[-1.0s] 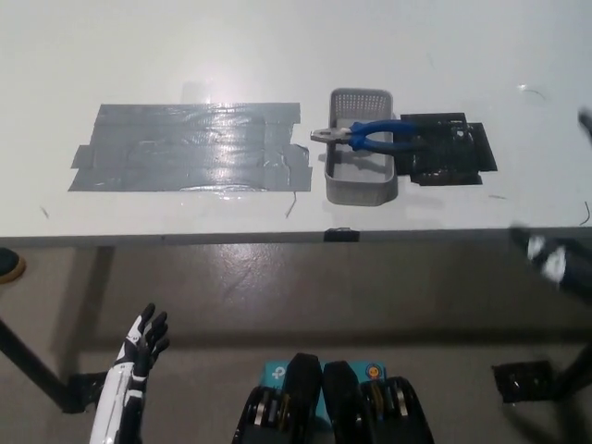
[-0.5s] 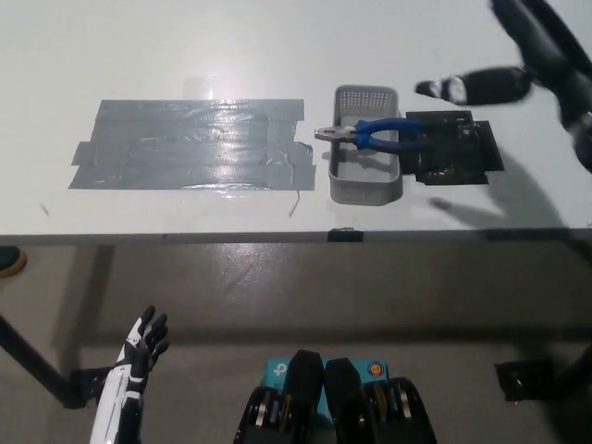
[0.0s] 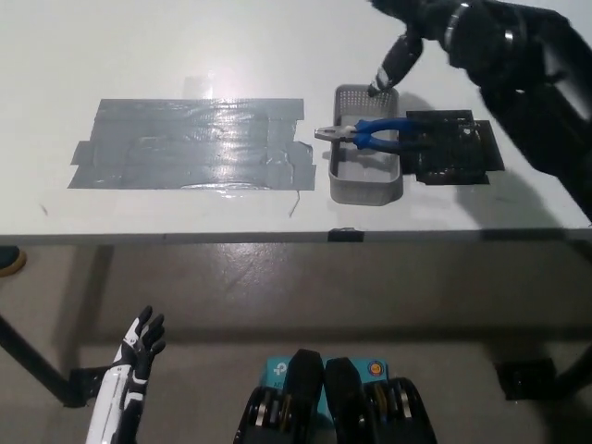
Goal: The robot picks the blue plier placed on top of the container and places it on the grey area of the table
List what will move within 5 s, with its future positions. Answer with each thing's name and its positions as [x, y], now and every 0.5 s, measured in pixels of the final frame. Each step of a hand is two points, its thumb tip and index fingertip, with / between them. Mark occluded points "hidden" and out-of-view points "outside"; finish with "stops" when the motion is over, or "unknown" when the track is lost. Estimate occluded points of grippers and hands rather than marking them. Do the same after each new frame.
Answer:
blue-handled pliers: [371, 135] [371, 135] [371, 135] [371, 135] [371, 135] [371, 135] [369, 136] [369, 135] [369, 130] [368, 78] [353, 16]
left robot hand: [140, 340]/[150, 307] [140, 339]/[150, 305] [139, 337]/[149, 303] [139, 335]/[150, 301] [138, 327]/[149, 292] [138, 327]/[149, 293] [139, 327]/[150, 292] [139, 324]/[151, 290] [140, 324]/[150, 290] [136, 331]/[147, 297] [133, 337]/[144, 302]
right robot hand: [370, 92]/[356, 0] [372, 130]/[339, 53] [377, 142]/[347, 64] [378, 164]/[350, 88] [381, 163]/[356, 84] [384, 179]/[359, 108] [380, 178]/[354, 112] [370, 173]/[354, 116] [365, 164]/[355, 113] [359, 105]/[347, 42] [340, 43]/[333, 0]

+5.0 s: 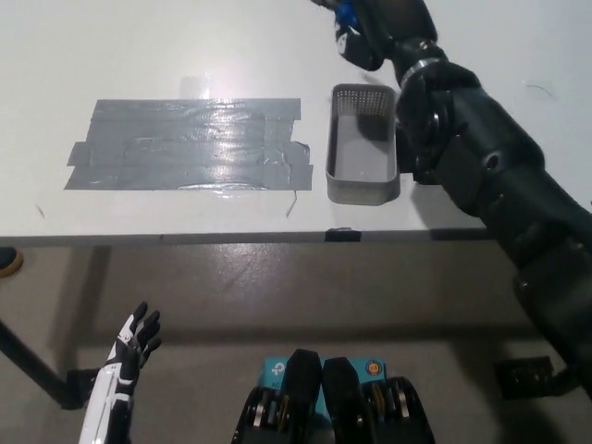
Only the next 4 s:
blue-handled pliers: [353, 16] [245, 72] [223, 144] [263, 190] [267, 197] stops
left robot hand: [133, 337]/[144, 302] [142, 344]/[153, 310] [150, 347]/[162, 313] [155, 348]/[168, 313] [155, 346]/[168, 312] [154, 350]/[167, 316] [157, 342]/[170, 308] [167, 304]/[178, 271] [160, 284]/[171, 250]
right robot hand: [340, 43]/[333, 0] [238, 101]/[229, 38] [212, 167]/[203, 113] [242, 179]/[230, 128] [228, 68]/[231, 21] outside [400, 121]/[426, 6] [461, 193]/[514, 83] [425, 330]/[487, 228]

